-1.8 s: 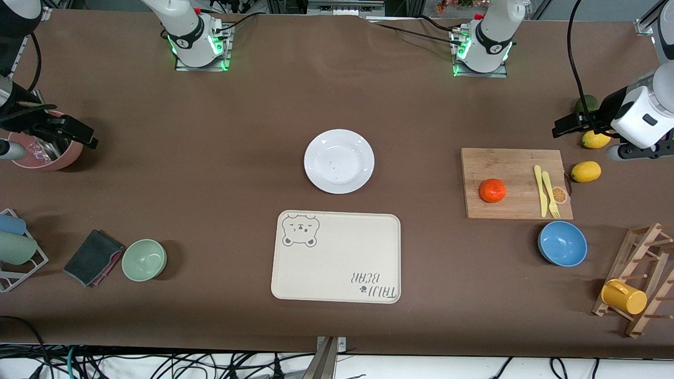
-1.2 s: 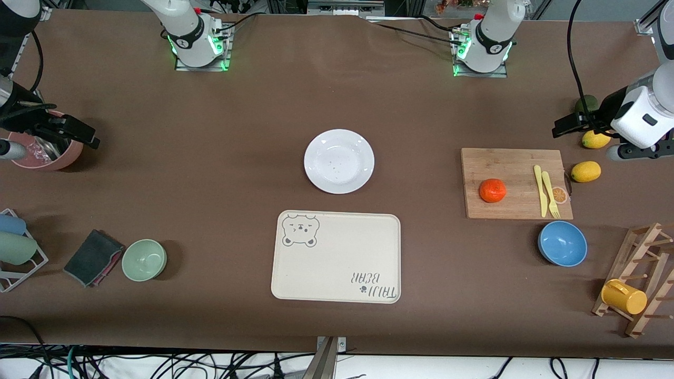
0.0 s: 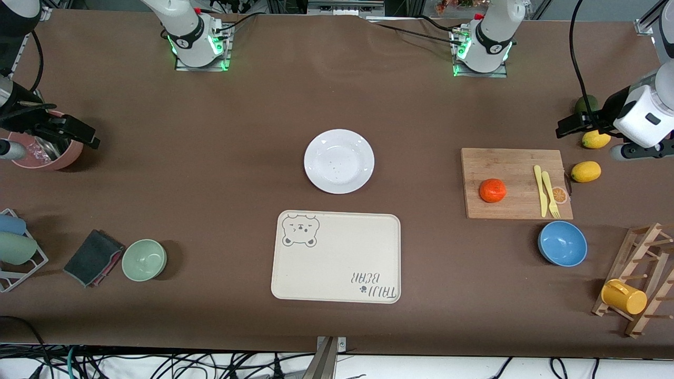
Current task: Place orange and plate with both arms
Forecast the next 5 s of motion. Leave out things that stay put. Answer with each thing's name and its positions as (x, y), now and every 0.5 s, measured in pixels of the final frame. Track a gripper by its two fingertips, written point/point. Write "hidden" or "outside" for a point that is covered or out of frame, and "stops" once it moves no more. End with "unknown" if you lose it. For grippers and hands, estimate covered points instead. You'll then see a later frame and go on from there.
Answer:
robot's left gripper: (559, 133)/(597, 130) (559, 133)/(597, 130) (559, 133)/(598, 130) (560, 132)/(599, 129) (560, 132)/(598, 129) (560, 131)/(598, 128) (560, 131)/(598, 128) (560, 131)/(599, 128) (563, 131)/(602, 128) (547, 143)/(584, 139) (507, 167)/(539, 162)

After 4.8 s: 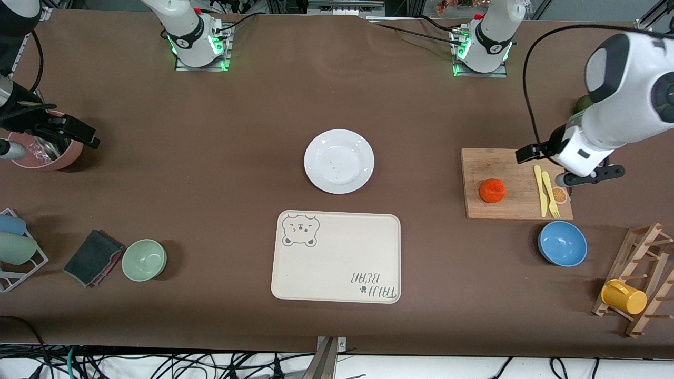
orange: (492, 191) (492, 191) (492, 191) (492, 191) (457, 181) (420, 172) (355, 151) hidden hidden (340, 159) (340, 159)
robot's left gripper: (518, 160)/(552, 154) (496, 174)/(525, 168) (487, 189)/(514, 183) (479, 193)/(505, 188) (479, 190)/(498, 186) (410, 168)/(431, 165) (343, 146)/(364, 142) (329, 152)/(349, 149) (327, 158)/(350, 153) (344, 170)/(372, 163) (463, 183)/(494, 176)

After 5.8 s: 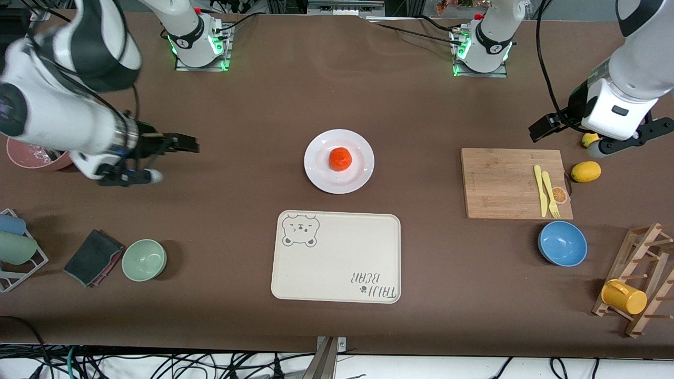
orange: (340, 159) (340, 159) (340, 159) (341, 159) (342, 159) (343, 159) (341, 187) (337, 221) (336, 249) (339, 257) (342, 265)
white plate: (339, 161) (339, 161) (339, 161) (340, 161) (341, 161) (342, 161) (339, 189) (334, 223) (332, 250) (335, 258) (339, 266)
robot's left gripper: (534, 136)/(571, 123) (546, 134)/(583, 120) (576, 130)/(615, 118) (570, 126)/(610, 116) (571, 124)/(611, 114) (570, 124)/(610, 113) stops
robot's right gripper: (163, 151)/(195, 149) (241, 157)/(265, 156) (283, 150)/(304, 151) (296, 153)/(313, 155) (304, 154)/(319, 153) (311, 157)/(318, 156) (313, 165)/(314, 164) (304, 200)/(305, 200) (302, 241)/(303, 241) (313, 247)/(314, 247) (294, 252)/(306, 251)

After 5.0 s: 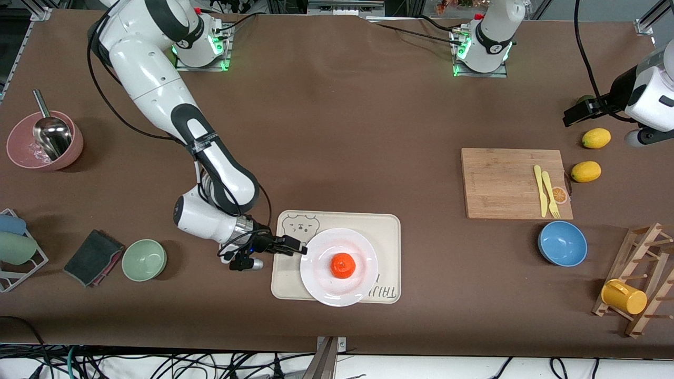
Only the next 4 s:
robot's right gripper: (293, 253)/(305, 251) (235, 241)/(256, 230) (169, 205)/(199, 194) (148, 168)/(184, 162) (88, 133)/(127, 134) (59, 116)/(99, 117) (63, 118)/(103, 119) stops

